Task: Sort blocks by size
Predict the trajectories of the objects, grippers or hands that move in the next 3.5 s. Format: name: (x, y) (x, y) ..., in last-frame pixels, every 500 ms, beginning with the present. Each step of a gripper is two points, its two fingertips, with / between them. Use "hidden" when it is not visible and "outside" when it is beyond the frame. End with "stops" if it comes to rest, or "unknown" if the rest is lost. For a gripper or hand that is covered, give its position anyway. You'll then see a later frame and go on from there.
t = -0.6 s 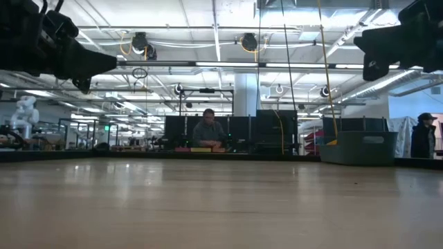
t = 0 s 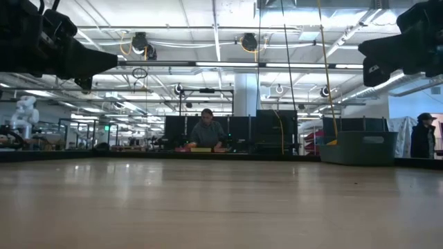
robot's right gripper: (363, 44)/(361, 45) (361, 54)/(361, 54) (362, 53)/(362, 53) stops

